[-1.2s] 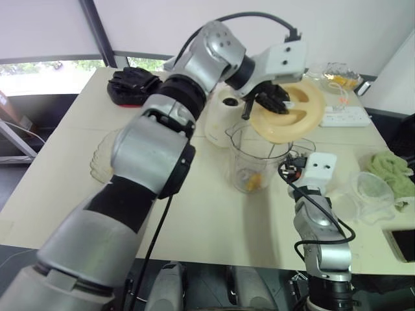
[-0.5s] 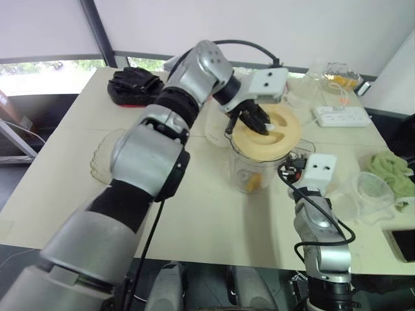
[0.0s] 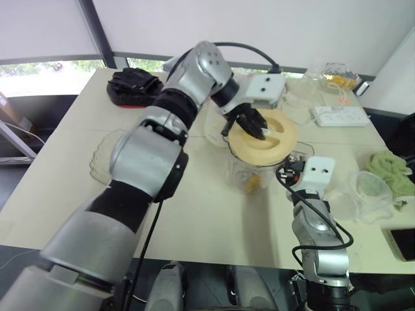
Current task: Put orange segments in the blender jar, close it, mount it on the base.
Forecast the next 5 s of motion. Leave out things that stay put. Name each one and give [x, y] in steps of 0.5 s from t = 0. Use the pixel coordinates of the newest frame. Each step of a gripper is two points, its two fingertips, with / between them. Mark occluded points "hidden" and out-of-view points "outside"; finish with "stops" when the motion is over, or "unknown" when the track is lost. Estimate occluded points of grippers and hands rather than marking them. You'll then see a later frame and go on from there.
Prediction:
yellow blender lid: [263, 137] [258, 142] [258, 148] [257, 152] [257, 150] [257, 148] [259, 147] [258, 146] [257, 145] [257, 145] [258, 142]
left gripper: [264, 139]/[267, 130] [258, 144]/[262, 135] [258, 152]/[263, 142] [258, 155]/[263, 144] [257, 154]/[262, 144] [257, 149]/[259, 140] [260, 148]/[261, 139] [259, 149]/[258, 136] [268, 110]/[265, 98] [281, 42]/[275, 40] [222, 51]/[202, 47]

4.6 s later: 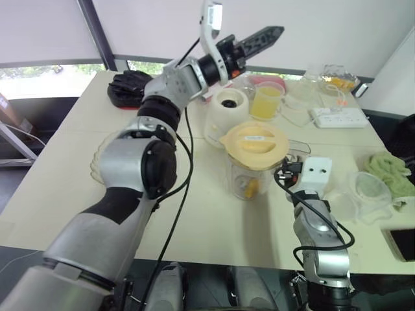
yellow blender lid: [257, 145] [269, 121] [322, 19] [300, 5] [251, 19] [242, 28] [241, 31] [237, 32] [234, 32] stops
clear blender jar: [255, 165] [262, 144] [297, 58] [276, 39] [243, 61] [236, 66] [236, 68] [234, 68] stops
orange segment: [252, 188] [256, 170] [279, 95] [267, 74] [240, 90] [234, 94] stops
left gripper: [284, 29]/[278, 28] [221, 62]/[201, 57] [215, 117]/[199, 108] [201, 144]/[185, 132] [195, 155]/[177, 144] [193, 158]/[176, 147] [195, 159]/[179, 148] [198, 159]/[181, 148] [200, 158]/[183, 147] [201, 156]/[184, 145] [203, 154]/[186, 143]
right gripper: [285, 157]/[291, 155] [295, 139]/[302, 137] [337, 61]/[344, 58] [311, 37]/[318, 35] [272, 52]/[278, 50] [264, 57]/[271, 55] [263, 59]/[270, 57] [259, 62]/[273, 59] [255, 70]/[276, 65] [258, 100]/[280, 93] [269, 138]/[296, 133]

